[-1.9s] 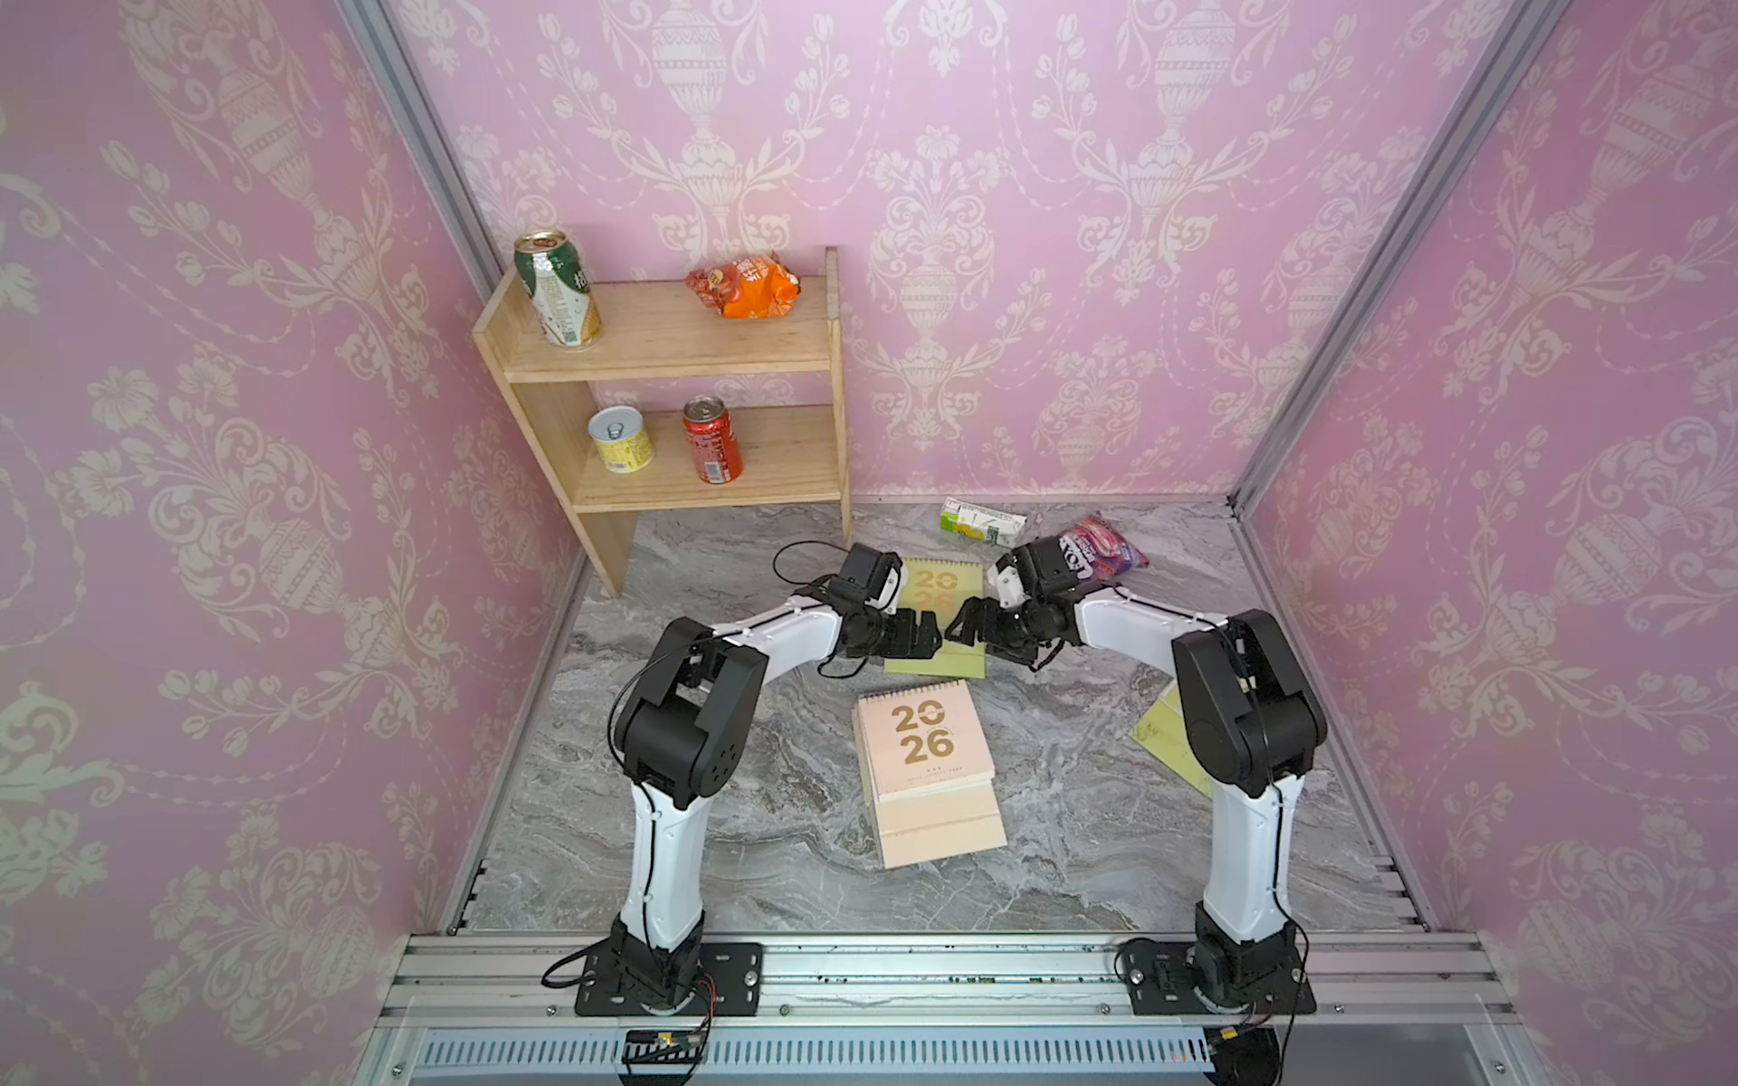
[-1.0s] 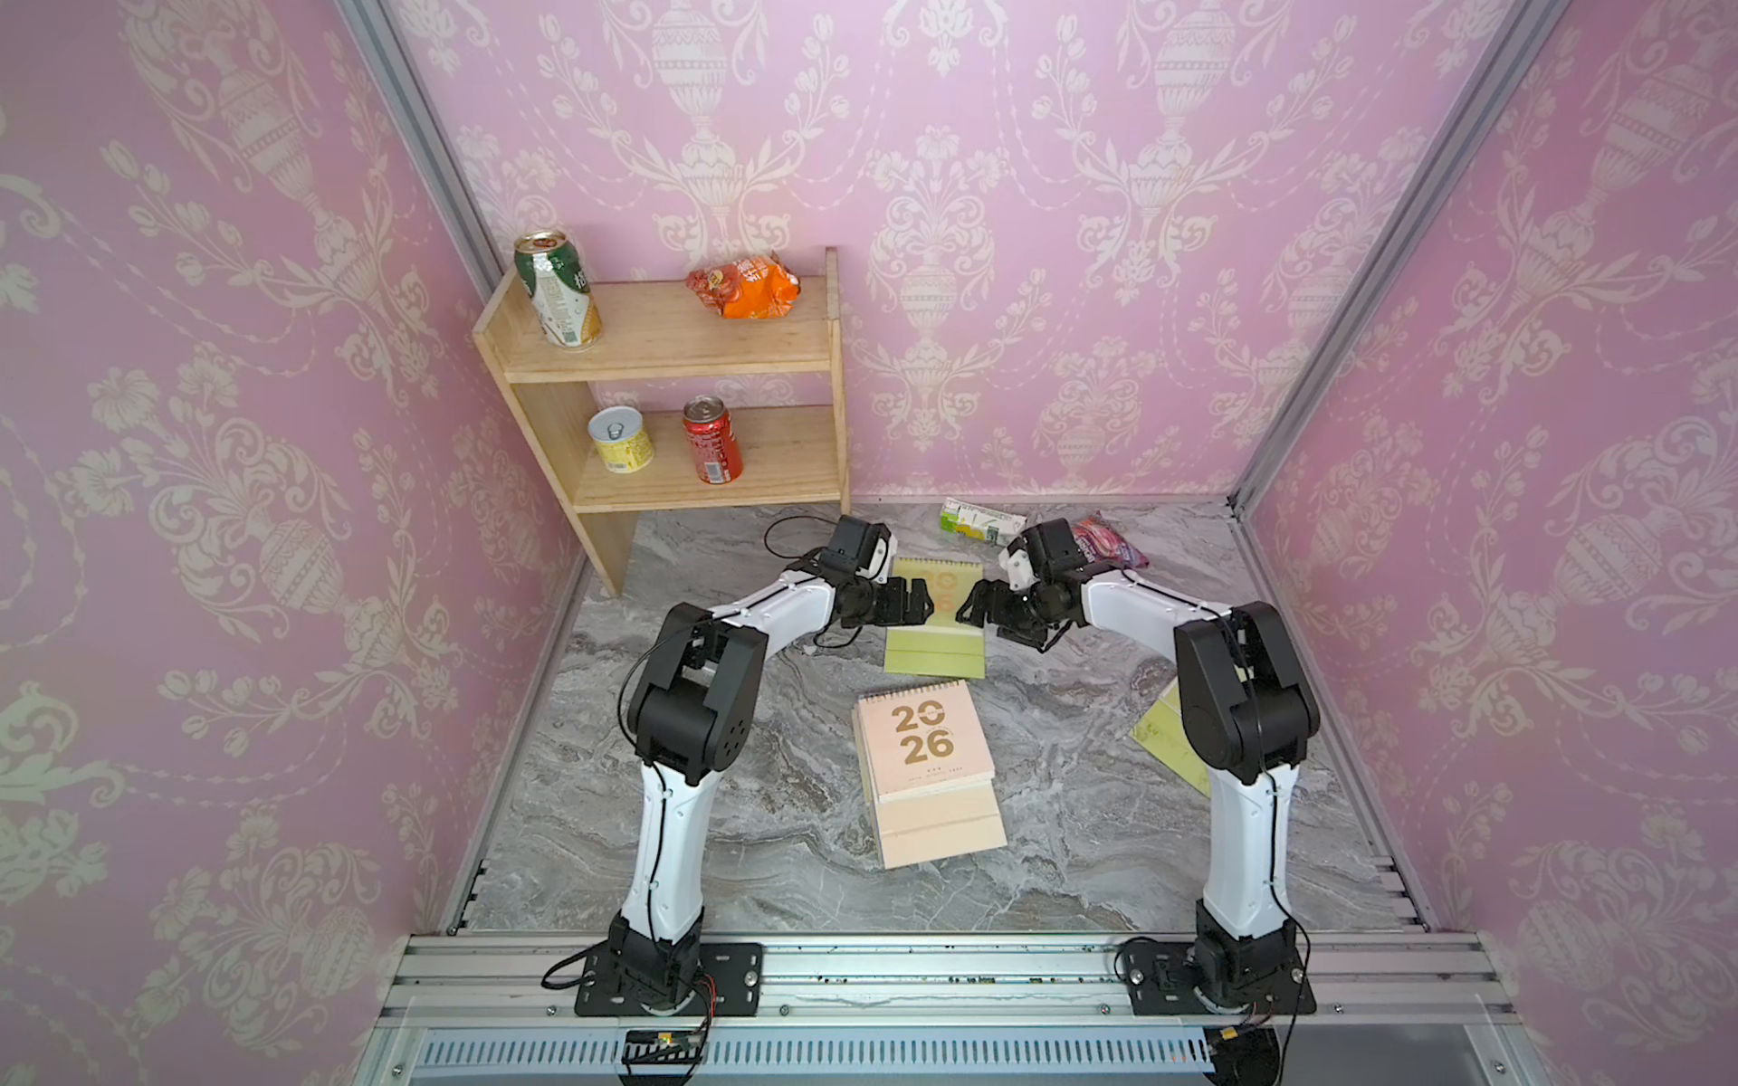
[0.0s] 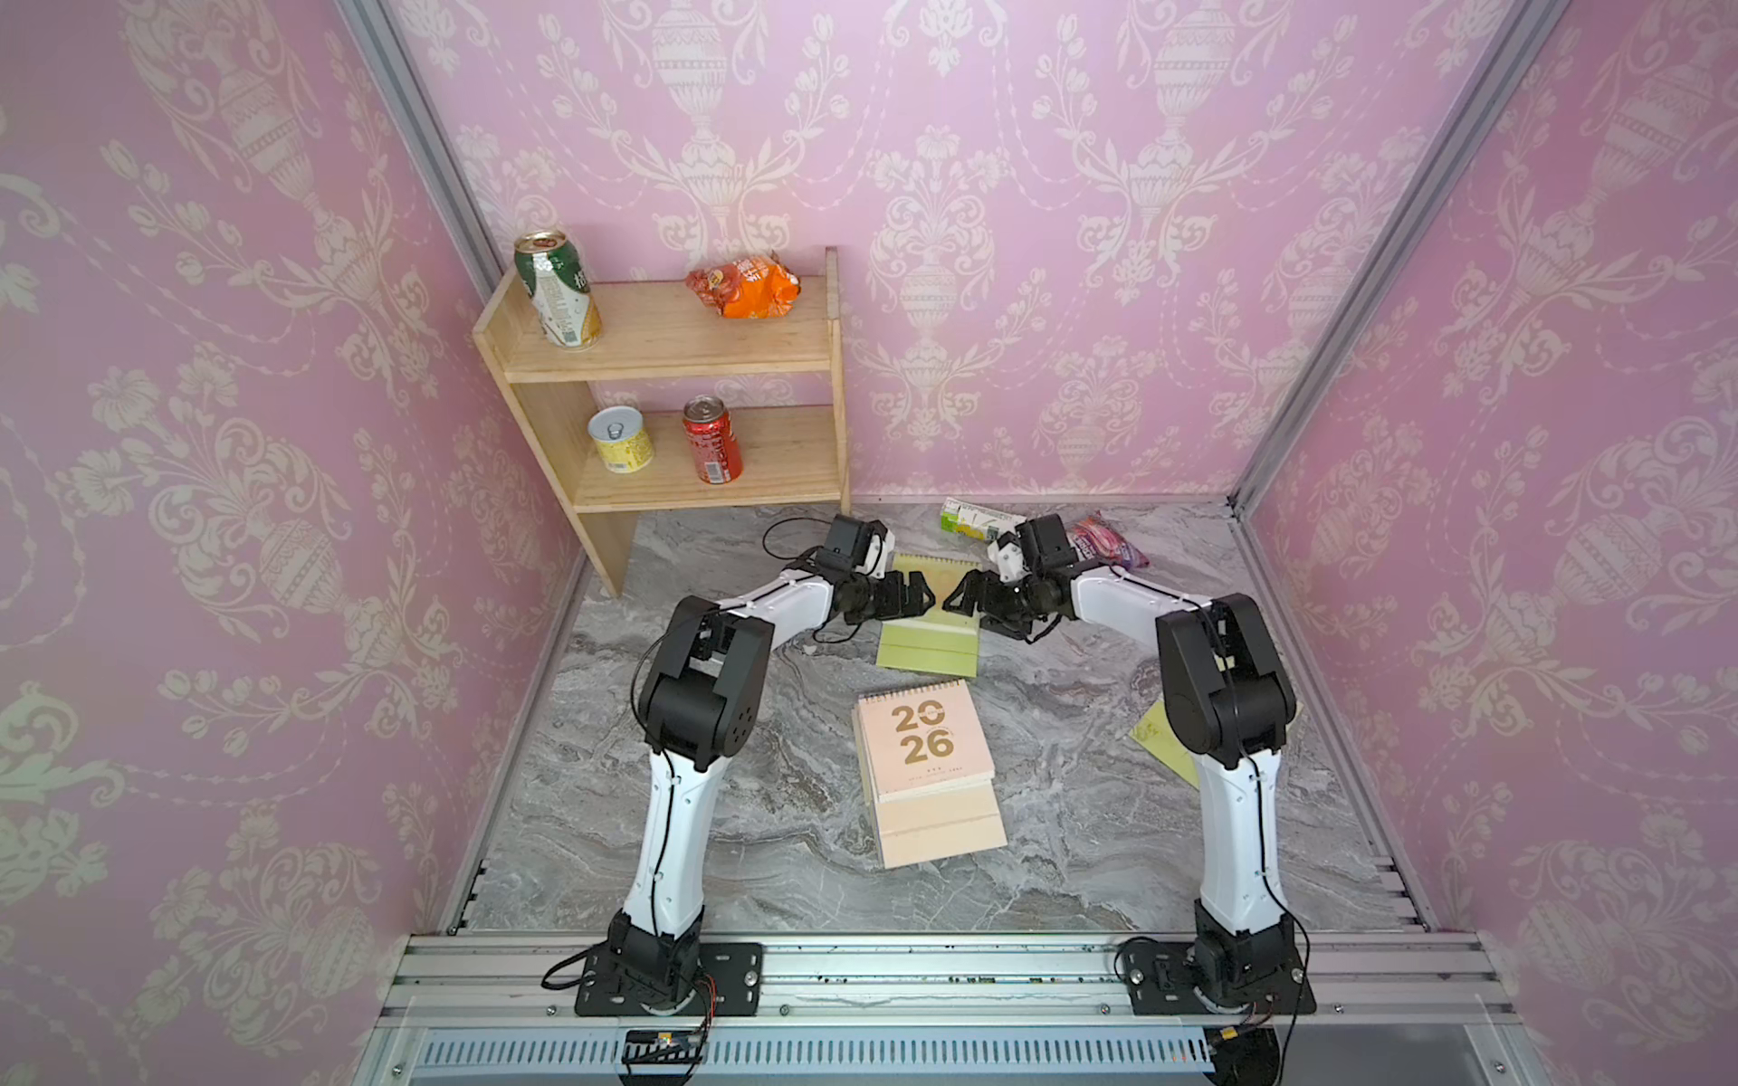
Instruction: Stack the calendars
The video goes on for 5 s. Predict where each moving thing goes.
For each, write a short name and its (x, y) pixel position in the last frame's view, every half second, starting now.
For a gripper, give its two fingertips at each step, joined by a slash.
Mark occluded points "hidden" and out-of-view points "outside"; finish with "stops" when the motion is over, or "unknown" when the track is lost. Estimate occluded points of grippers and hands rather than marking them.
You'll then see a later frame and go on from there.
yellow-green 2026 calendar: (931, 616) (929, 616) (931, 616) (936, 616) (942, 614) (942, 602) (940, 602) (937, 585) (942, 571) stops
robot's left gripper: (885, 608)/(932, 601) (888, 605)/(933, 598) (889, 605)/(932, 596) (893, 604)/(934, 593) (902, 597)/(935, 587) (929, 596)/(948, 589) (925, 602)/(943, 595) (915, 583)/(932, 575) stops
robot's right gripper: (944, 605)/(978, 622) (948, 600)/(978, 618) (955, 607)/(977, 621) (963, 609)/(980, 622) (974, 615)/(989, 626) (958, 612)/(972, 621) (957, 614)/(971, 623) (988, 610)/(1002, 620) (995, 609)/(1010, 621) (984, 597)/(995, 608) (963, 600)/(972, 611)

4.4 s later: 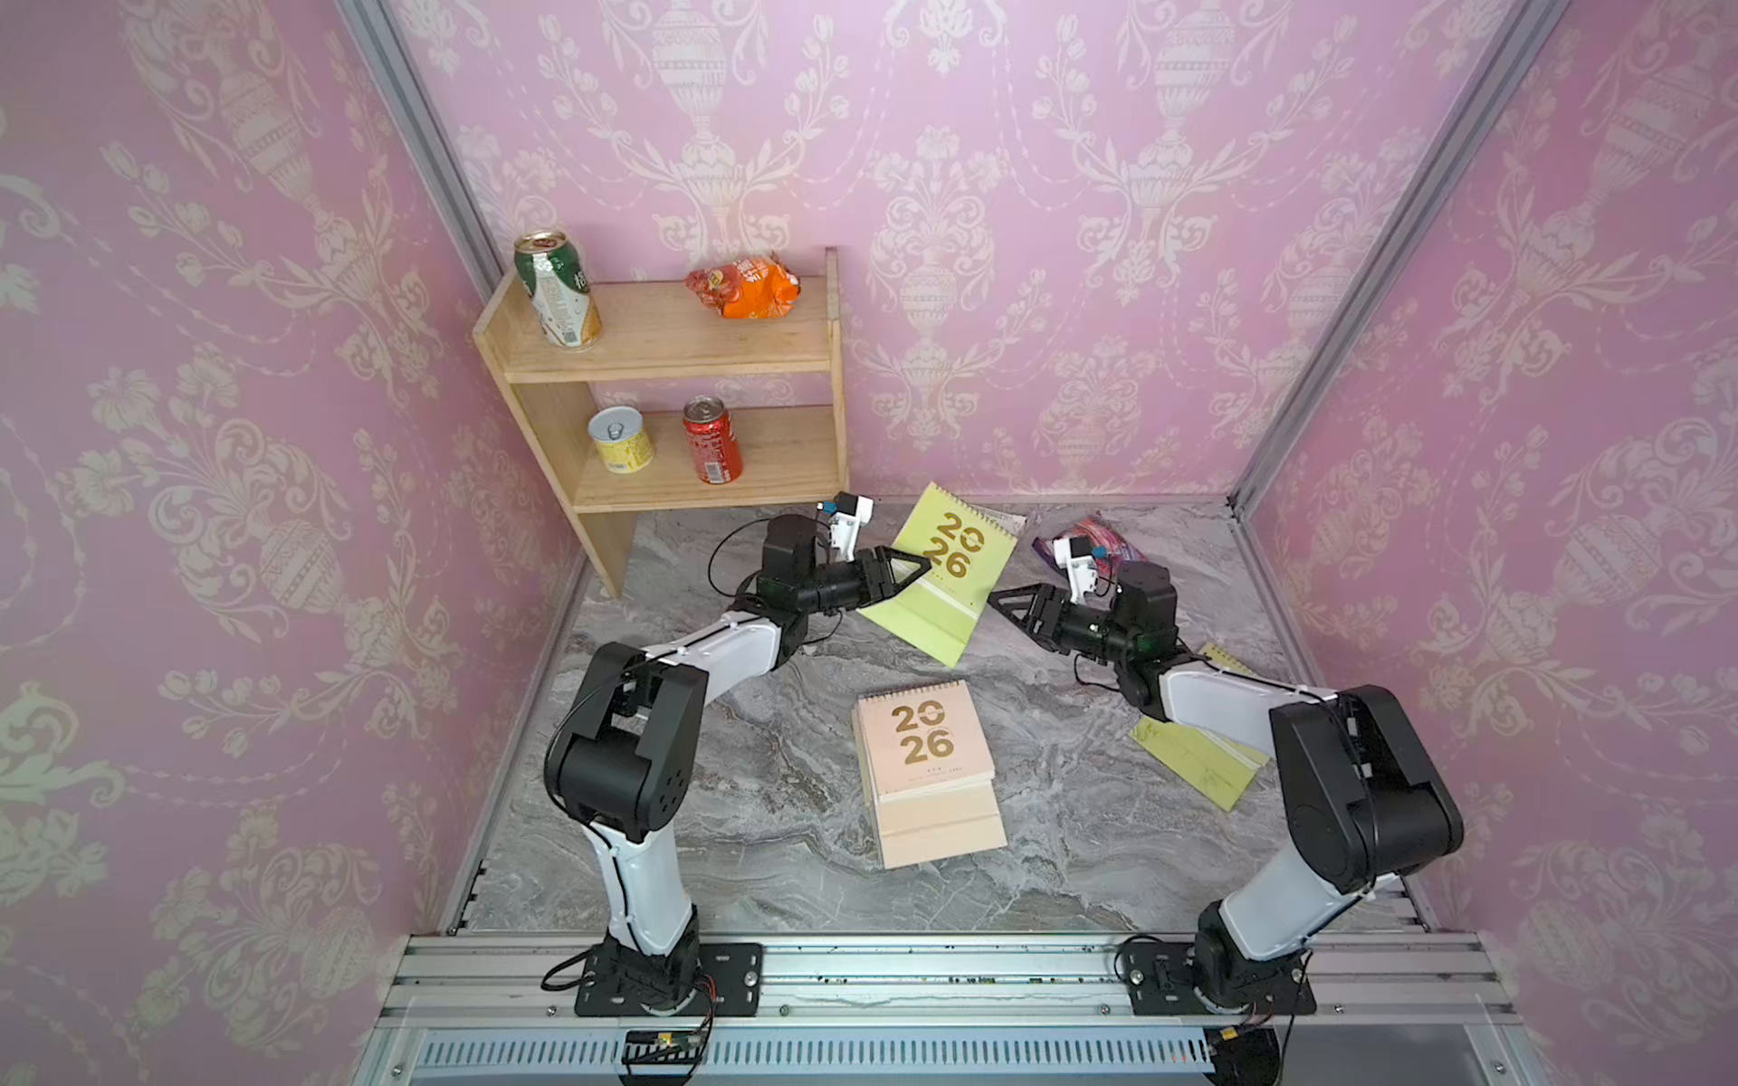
yellow-green 2026 calendar: (940, 573) (938, 569) (936, 566) (934, 562) (957, 598) (963, 648) (937, 716) (930, 750) (929, 761) stops
robot's left gripper: (913, 570)/(928, 563) (912, 570)/(926, 564) (914, 570)/(927, 564) (906, 572)/(919, 565) (895, 568)/(928, 564) (829, 577)/(882, 572) (810, 596)/(867, 591) stops
robot's right gripper: (989, 596)/(1001, 607) (965, 601)/(976, 612) (953, 592)/(959, 600) (949, 583)/(951, 584) (996, 576)/(998, 578) (983, 661)/(985, 662) (959, 730)/(962, 731) (949, 752)/(952, 752) (949, 761)/(952, 762) (952, 766)/(959, 768) (962, 763)/(978, 767)

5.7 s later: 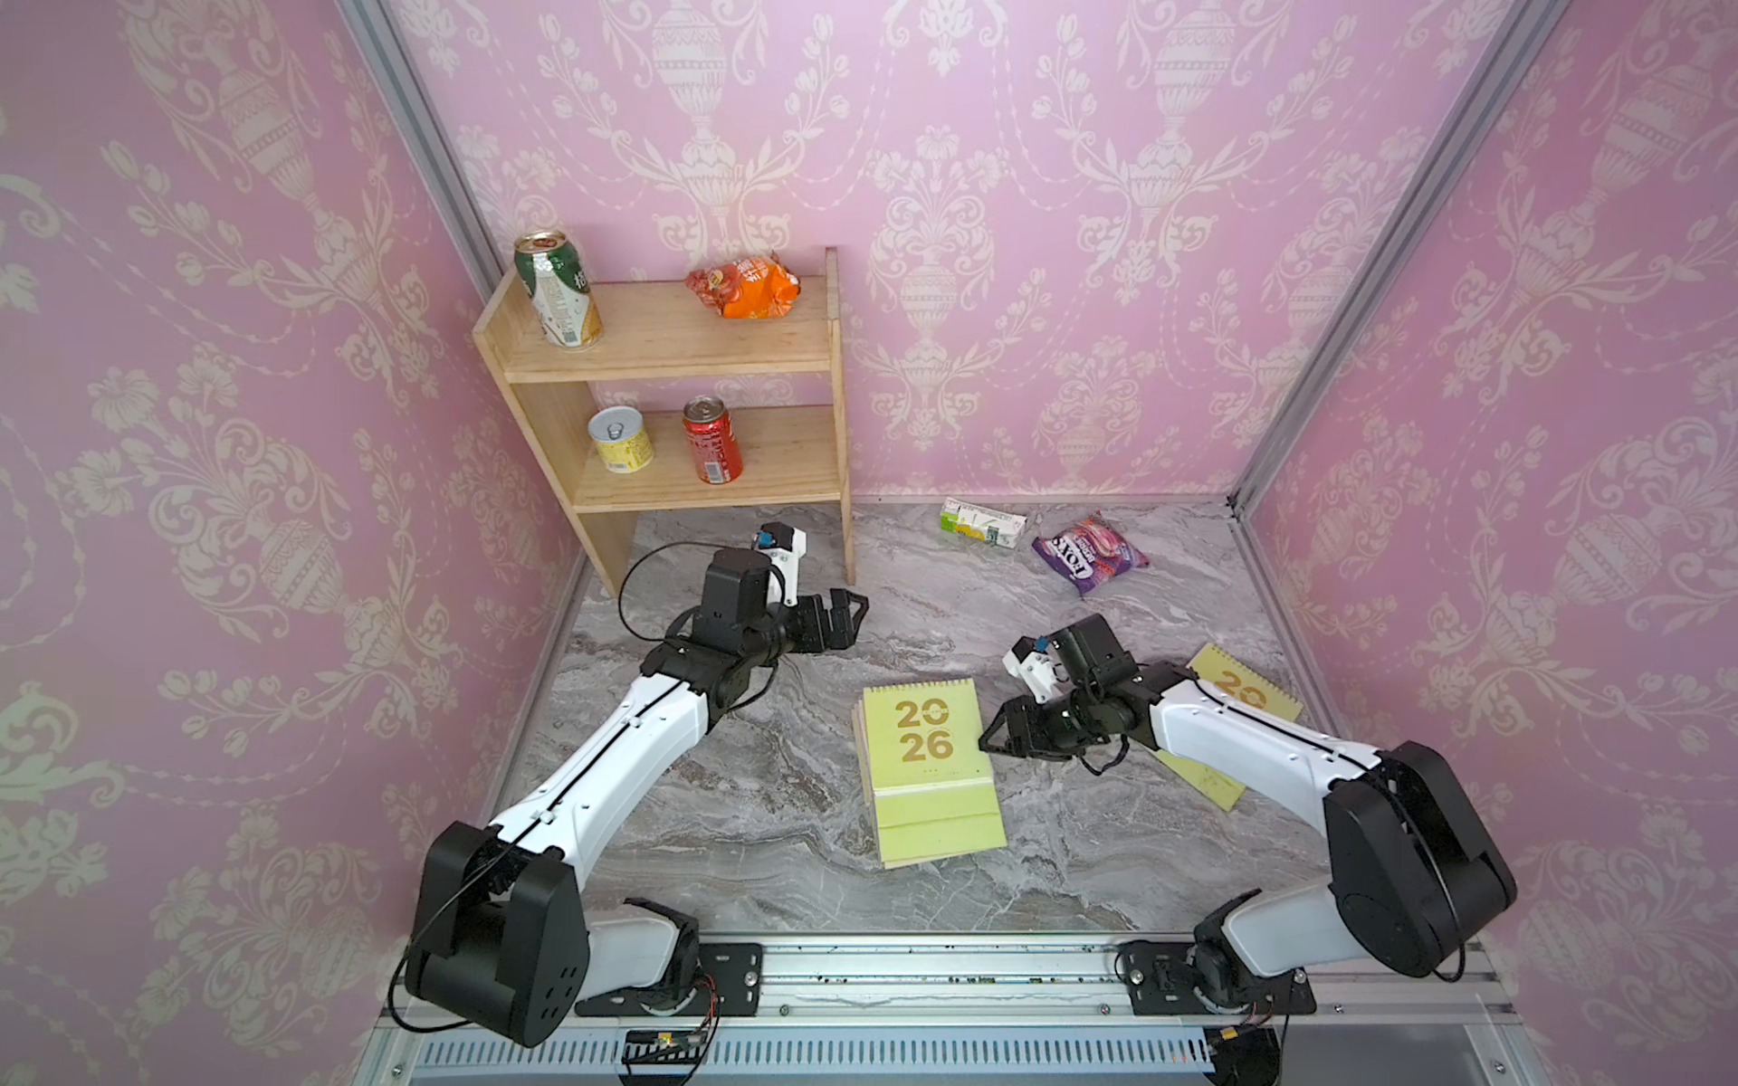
yellow-green 2026 calendar: (1217, 725) (1217, 725) (1217, 725) (1217, 725) (1217, 725) (1217, 725) (1217, 725) (1208, 722) (1157, 712) (1135, 715) (1121, 719)
robot's left gripper: (807, 606)/(865, 604) (807, 607)/(866, 604) (808, 608)/(866, 606) (814, 609)/(871, 607) (834, 584)/(888, 584) (845, 575)/(896, 576) (859, 568)/(911, 572) (896, 578)/(948, 586) (963, 585)/(1016, 599) (1031, 631)/(1086, 640) (1048, 657)/(1106, 665)
robot's right gripper: (981, 744)/(1005, 747) (965, 730)/(987, 731) (957, 725)/(979, 725) (1033, 674)/(1069, 686) (1160, 673)/(1215, 718) (1227, 697)/(1273, 757) (1242, 702)/(1287, 762) (1230, 678)/(1273, 726) (1167, 659)/(1211, 700) (1139, 659)/(1182, 697) (1132, 676)/(1174, 714)

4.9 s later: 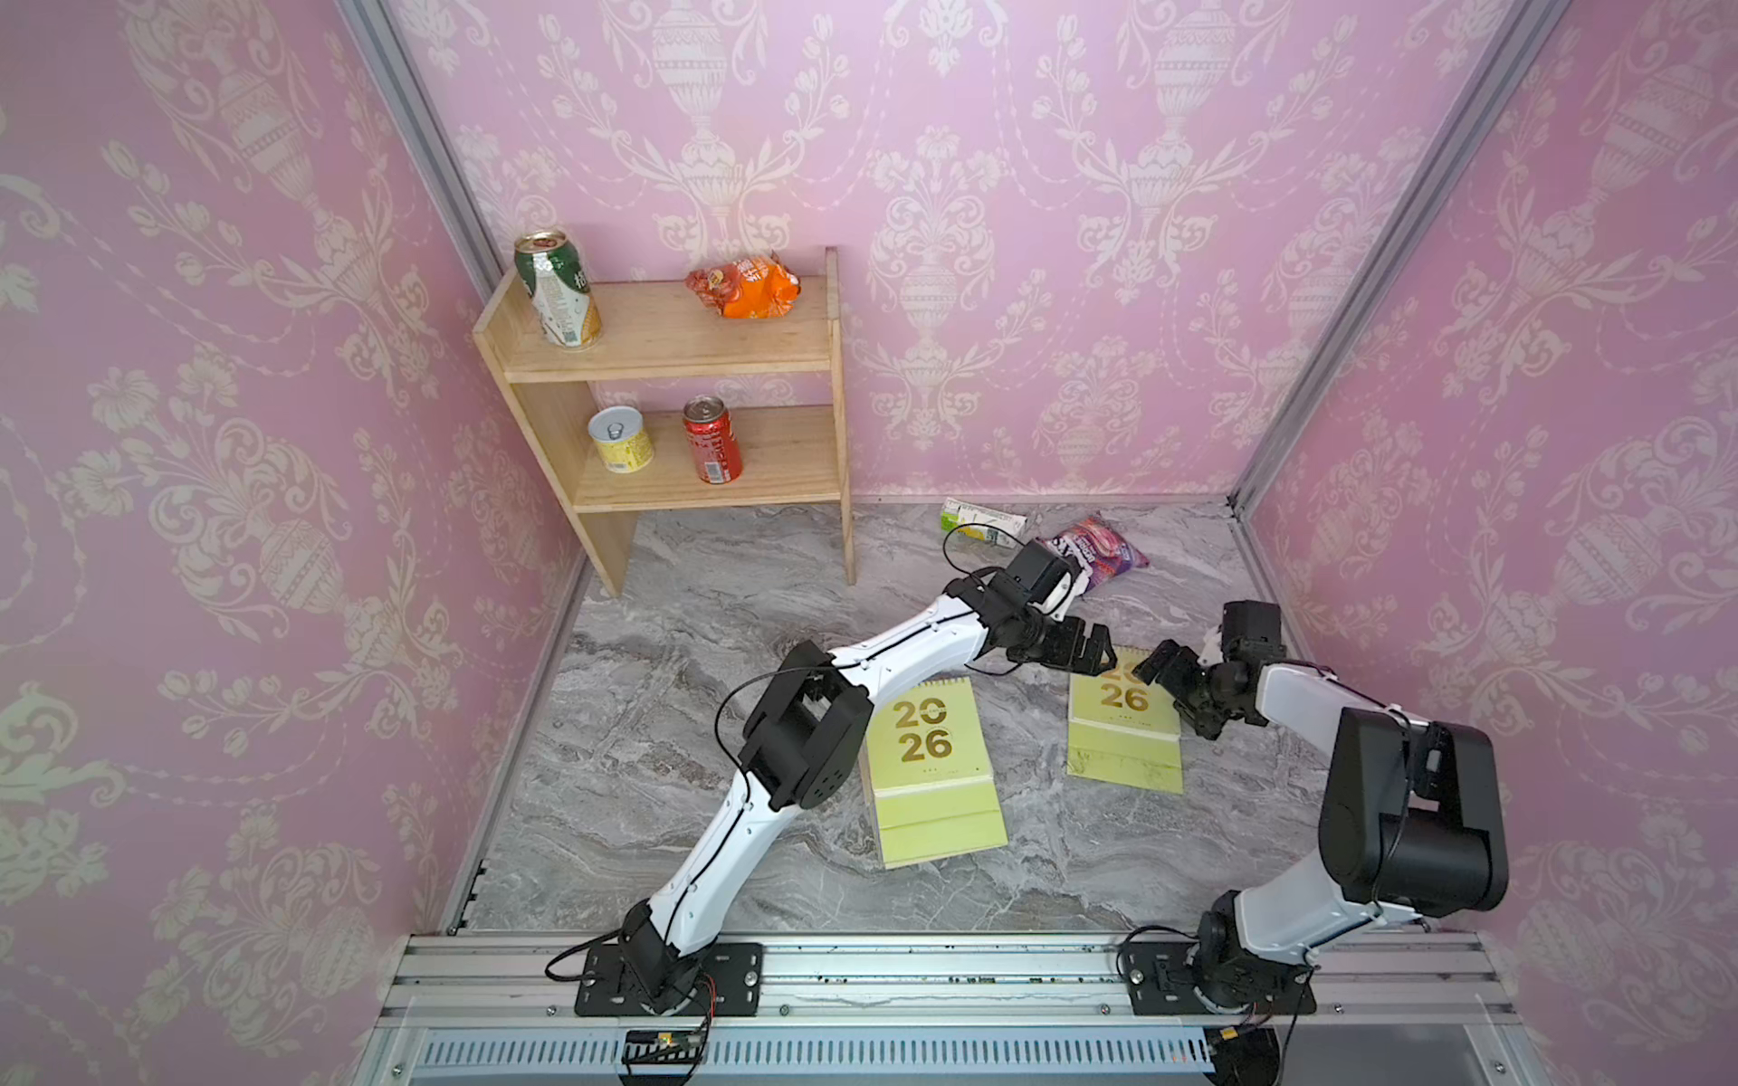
yellow-green 2026 calendar: (1124, 719) (1111, 719) (1105, 719) (1110, 708) (1115, 697) (1109, 698) (1055, 634) (1041, 640) (1042, 645) (1030, 645) (1008, 651)
robot's left gripper: (1053, 651)/(1110, 660) (1044, 670)/(1101, 677) (1056, 677)/(1107, 679) (1066, 672)/(1104, 673) (1082, 672)/(1097, 672) (1076, 674)/(1082, 674) (1020, 618)/(1025, 617) (1000, 622)/(1004, 622) (1002, 622)/(1005, 622) (984, 617)/(988, 617) (938, 597)/(984, 607)
robot's right gripper: (1135, 672)/(1177, 711) (1126, 682)/(1167, 720) (1122, 680)/(1160, 717) (1122, 678)/(1160, 714) (1119, 673)/(1155, 709) (1118, 675)/(1154, 711) (1131, 652)/(1161, 685) (1098, 633)/(1118, 652) (1070, 629)/(1084, 641) (1052, 621)/(1053, 623) (1033, 629)/(1035, 630)

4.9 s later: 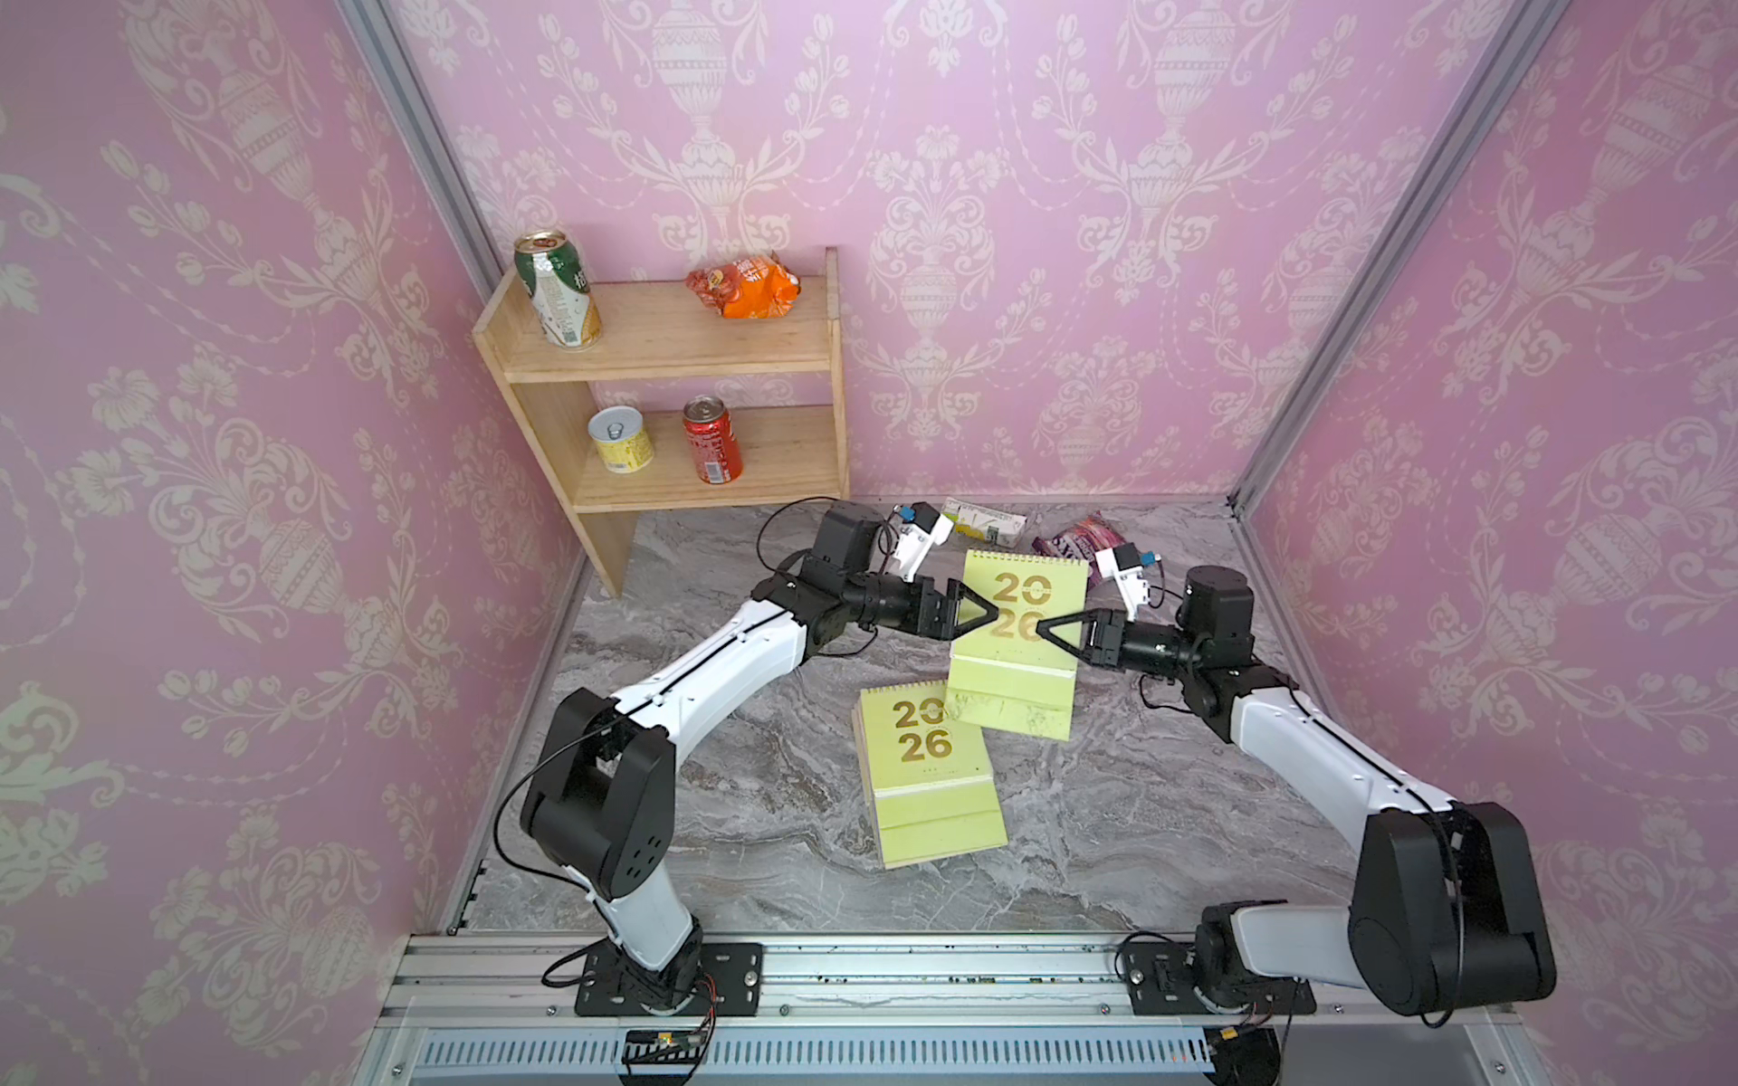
yellow-green 2026 calendar: (1016, 643) (959, 700) (931, 743) (932, 763) stops
robot's left gripper: (951, 606)/(993, 613) (842, 582)/(905, 592) (819, 588)/(885, 596) (814, 590)/(879, 597) (813, 589)/(878, 596) (813, 589)/(878, 596) (815, 590)/(880, 598) (815, 592)/(880, 599) (811, 594)/(876, 601) stops
robot's right gripper: (1037, 626)/(1039, 627) (971, 678)/(972, 679) (942, 714)/(945, 715) (944, 735)/(947, 736) (944, 736)/(947, 737) (944, 735)/(946, 737) (947, 731)/(950, 733) (948, 732)/(960, 737) (945, 720)/(980, 725) (952, 756)/(1001, 754) (941, 757)/(991, 750)

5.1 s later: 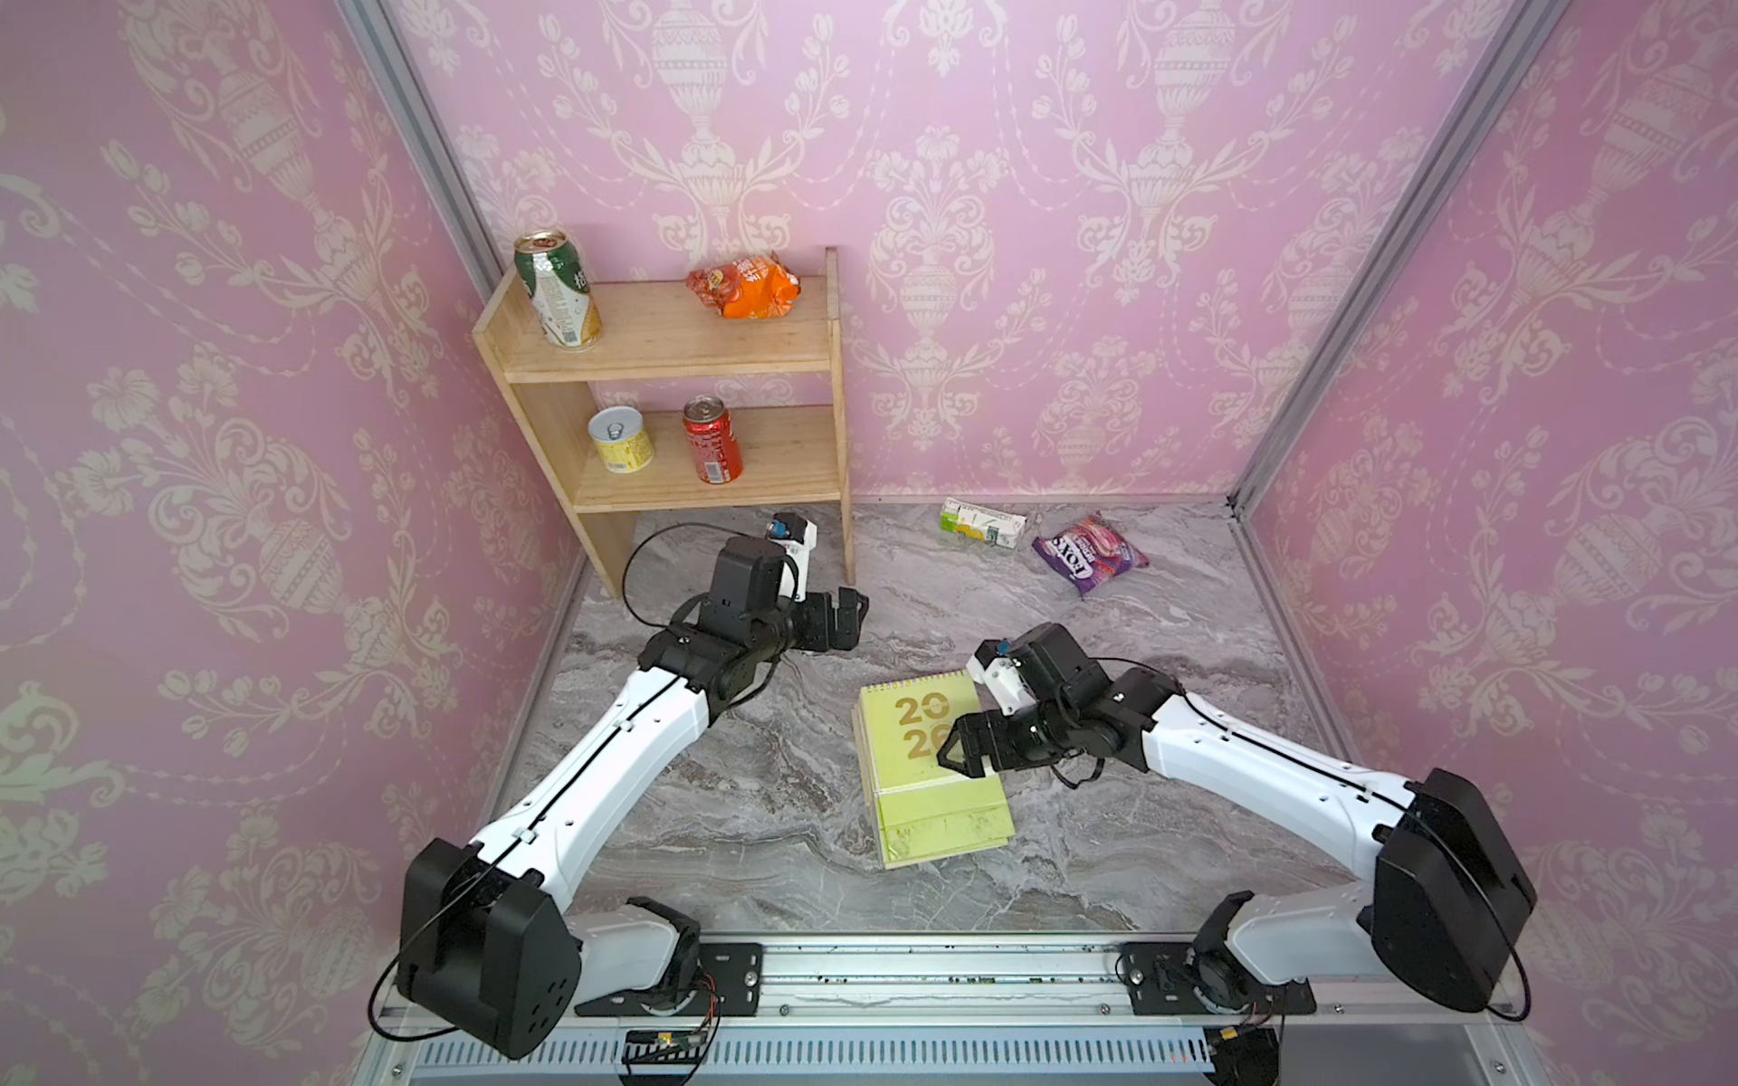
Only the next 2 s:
robot's left gripper: (800, 599)/(865, 604) (759, 611)/(826, 615) (663, 679)/(732, 671) (652, 660)/(720, 653) (664, 664)/(730, 657)
robot's right gripper: (940, 758)/(991, 750) (985, 704)/(1042, 709) (1125, 658)/(1194, 671) (1108, 651)/(1173, 655) (1100, 647)/(1164, 647)

